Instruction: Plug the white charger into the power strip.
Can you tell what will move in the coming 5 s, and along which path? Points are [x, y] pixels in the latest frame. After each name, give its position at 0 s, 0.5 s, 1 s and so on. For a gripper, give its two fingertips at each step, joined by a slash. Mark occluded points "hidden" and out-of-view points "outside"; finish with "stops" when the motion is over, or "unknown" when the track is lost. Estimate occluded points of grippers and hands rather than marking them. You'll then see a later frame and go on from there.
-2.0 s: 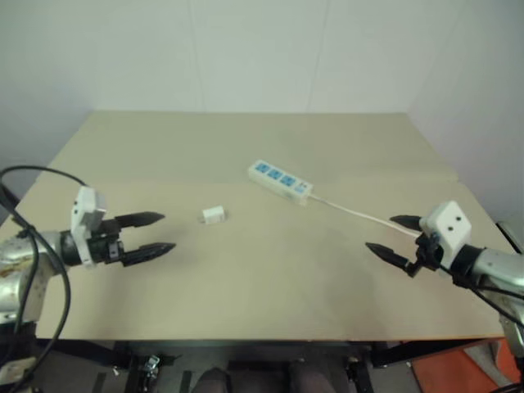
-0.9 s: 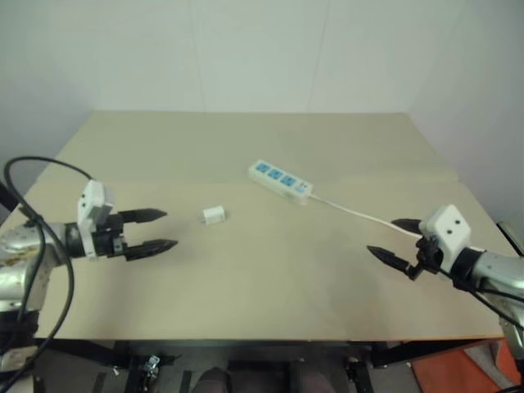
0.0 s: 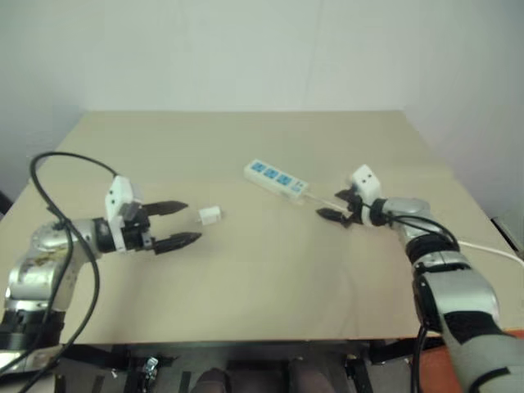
white power strip with blue sockets: [276, 181] [273, 181] [273, 182] [303, 206] [315, 217] [315, 218] [315, 218] [314, 218] [313, 219] [297, 233] [269, 251]
left gripper: [189, 205]/[202, 234] [196, 205]/[211, 237] [197, 210]/[212, 240] [215, 208]/[227, 238] [224, 209]/[234, 239] [227, 207]/[236, 238] [230, 208]/[238, 239] [231, 207]/[239, 238] [233, 206]/[240, 238] [233, 197]/[230, 219] [235, 195]/[211, 201]
right gripper: [334, 194]/[315, 210] [328, 199]/[309, 210] [316, 206]/[314, 208] [351, 238]/[347, 241] [368, 243]/[355, 254] [368, 230]/[344, 247] [345, 224]/[321, 238] [342, 226]/[316, 238] [342, 227]/[317, 240] [329, 235]/[310, 253] [302, 243]/[291, 268]

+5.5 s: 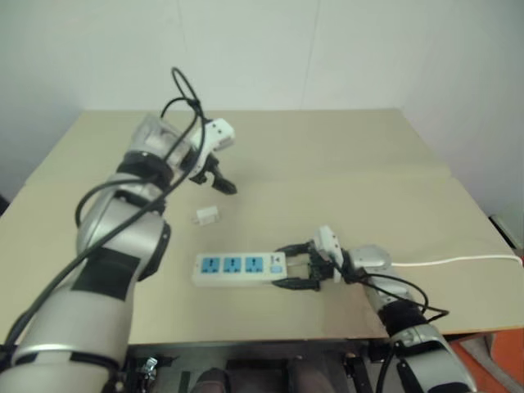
white charger: [207, 215] [206, 215] [204, 216] [204, 216] [206, 215] [223, 204] [269, 178] [258, 235] [250, 261] [244, 267] [241, 272]
white power strip with blue sockets: [240, 269] [233, 267] [231, 267] [230, 266] [230, 264] [232, 265] [233, 276] [230, 283] stops
left gripper: [237, 192]/[192, 183] [230, 211]/[191, 203] [226, 220]/[187, 211] [223, 226]/[189, 215] [220, 222]/[202, 211] [237, 201]/[224, 195] [277, 159]/[281, 167] [266, 218]/[267, 230] [258, 245]/[257, 258] [252, 250]/[252, 263] [248, 256]/[248, 269]
right gripper: [274, 251]/[272, 282] [267, 251]/[264, 282] [265, 252]/[260, 284] [264, 251]/[259, 283] [265, 250]/[259, 281] [266, 251]/[261, 282] [268, 260]/[264, 293] [266, 264]/[262, 299] stops

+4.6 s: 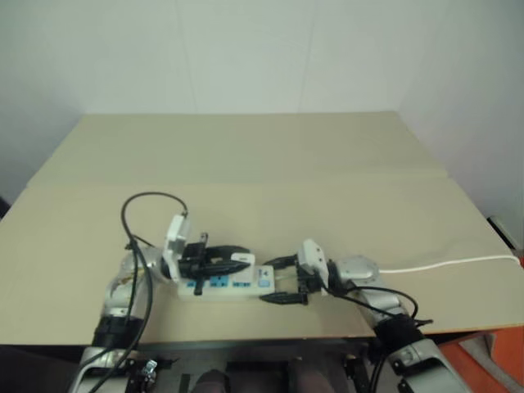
left gripper: [251, 251]/[251, 264] [247, 255]/[248, 269] [246, 253]/[246, 267] [245, 256]/[246, 270] [245, 258]/[246, 272] [247, 258]/[246, 272] [247, 258]/[247, 272] [246, 259]/[245, 274] [247, 261]/[245, 281] [248, 262]/[245, 288] [237, 254]/[232, 291]

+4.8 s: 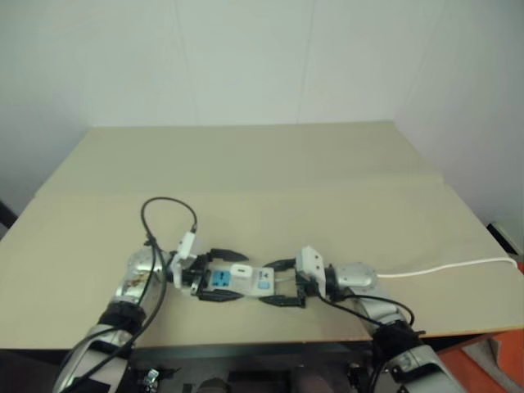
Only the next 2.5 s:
left gripper: [249, 259]/[244, 296] [219, 247]/[214, 284] [190, 252]/[185, 290] [178, 260]/[175, 300] [178, 258]/[175, 297] [188, 255]/[186, 291]
right gripper: [262, 266]/[258, 299] [265, 265]/[261, 300] [278, 262]/[277, 299] [319, 264]/[318, 305] [342, 258]/[339, 299] [349, 257]/[345, 298]

